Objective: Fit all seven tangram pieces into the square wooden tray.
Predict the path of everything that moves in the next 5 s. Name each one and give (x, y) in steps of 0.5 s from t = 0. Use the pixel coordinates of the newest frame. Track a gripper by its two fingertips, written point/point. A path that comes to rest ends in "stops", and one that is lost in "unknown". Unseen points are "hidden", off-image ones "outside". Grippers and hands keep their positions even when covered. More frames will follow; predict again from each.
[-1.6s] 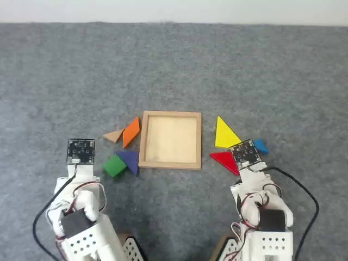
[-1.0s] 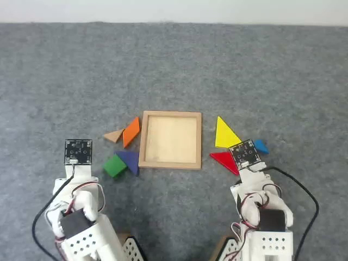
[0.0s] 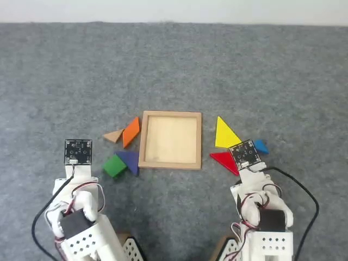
right gripper: (245, 184)/(250, 182) (243, 181)/(249, 178) (242, 177)/(247, 175) (240, 174)/(246, 171) (239, 174)/(244, 172) (237, 174)/(243, 172) (237, 175)/(243, 172) (236, 176)/(241, 173) (234, 174)/(240, 170) (236, 164)/(242, 161) (237, 155)/(244, 152)

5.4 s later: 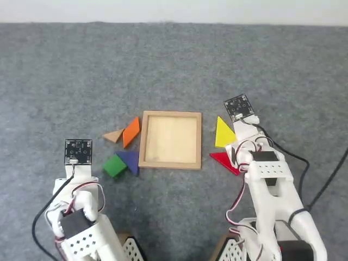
right gripper: (237, 148)/(246, 145) (237, 148)/(246, 145) (238, 147)/(247, 145) (230, 147)/(242, 141) (223, 147)/(237, 138) (217, 147)/(233, 135) (216, 150)/(233, 136) (216, 148)/(233, 136) (216, 146)/(233, 134) (215, 146)/(233, 134) (212, 143)/(230, 133)

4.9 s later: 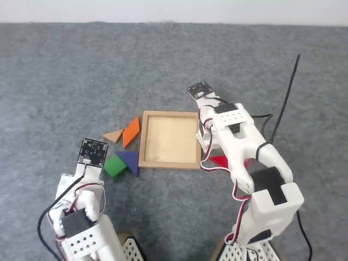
yellow triangle: hidden hidden (223, 137) (224, 136) (226, 130) (212, 115) (173, 125) (171, 125) stops
right gripper: (212, 143)/(231, 133) (211, 141)/(229, 133) (211, 139)/(228, 132) (214, 137)/(230, 131) (217, 131)/(232, 125) (205, 119)/(218, 110) (171, 134)/(175, 117) (169, 135)/(172, 117) (174, 131)/(181, 116) (172, 138)/(184, 126) (181, 131)/(195, 122)

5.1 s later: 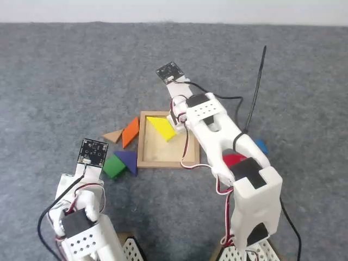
left gripper: (98, 182)/(93, 181) (98, 182)/(93, 181) (98, 182)/(93, 181) (98, 181)/(91, 180) (97, 180)/(89, 179) (99, 178)/(89, 176) (115, 173)/(95, 167) (124, 166)/(100, 161) (126, 162)/(102, 160) stops
right gripper: (184, 128)/(197, 120) (183, 119)/(196, 113) (173, 141)/(185, 130) (189, 147)/(202, 136) (206, 153)/(219, 142) (219, 158)/(233, 147) (218, 159)/(232, 148) (218, 159)/(232, 148) (222, 163)/(233, 150) (229, 171)/(236, 152) (234, 177)/(238, 154)

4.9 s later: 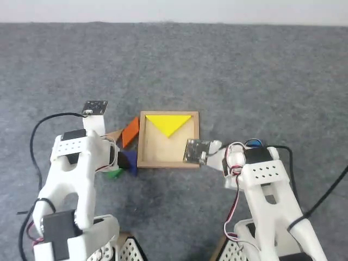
red triangle: hidden hidden hidden hidden hidden (240, 155) (220, 141) hidden (171, 130) (167, 128) (167, 128)
left gripper: (127, 161)/(102, 160) (128, 167)/(102, 165) (125, 172)/(101, 169) stops
right gripper: (234, 177)/(239, 154) (237, 178)/(236, 153) (239, 176)/(235, 153) (238, 173)/(235, 153) (242, 170)/(240, 150) (243, 166)/(239, 147) (222, 152)/(219, 133) (182, 148)/(177, 130) (175, 140)/(170, 122) (174, 136)/(177, 116) (182, 133)/(195, 117)

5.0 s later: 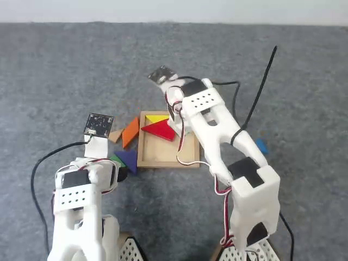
red triangle: (167, 128) (167, 128) (169, 140) (178, 148) (181, 149) stops
left gripper: (125, 173)/(101, 169) (125, 173)/(101, 169) (125, 173)/(101, 169) (125, 173)/(101, 169) (125, 173)/(101, 169) (125, 172)/(101, 168) (125, 170)/(100, 168) (152, 163)/(129, 156) (171, 167)/(150, 154) (179, 172)/(159, 156) (185, 166)/(166, 150)
right gripper: (182, 133)/(195, 117) (166, 126)/(182, 115) (159, 136)/(173, 122) (171, 130)/(184, 116) (193, 163)/(206, 149) (194, 154)/(209, 143) (195, 144)/(213, 137) (207, 139)/(225, 135) (212, 137)/(231, 135) (210, 138)/(230, 136) (207, 139)/(227, 137)

